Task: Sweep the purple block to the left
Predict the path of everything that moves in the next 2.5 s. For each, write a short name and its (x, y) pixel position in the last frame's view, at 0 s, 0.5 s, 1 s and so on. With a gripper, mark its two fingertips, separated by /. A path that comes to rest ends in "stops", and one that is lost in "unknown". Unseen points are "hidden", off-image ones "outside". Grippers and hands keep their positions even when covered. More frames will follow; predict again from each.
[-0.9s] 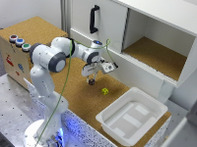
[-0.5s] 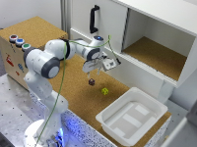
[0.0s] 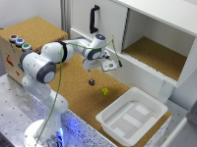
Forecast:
gripper: (102, 69)/(91, 72) (105, 74)/(94, 73) (105, 79)/(95, 75) (102, 80)/(97, 77) (100, 80)/(99, 80) (97, 80)/(97, 80)

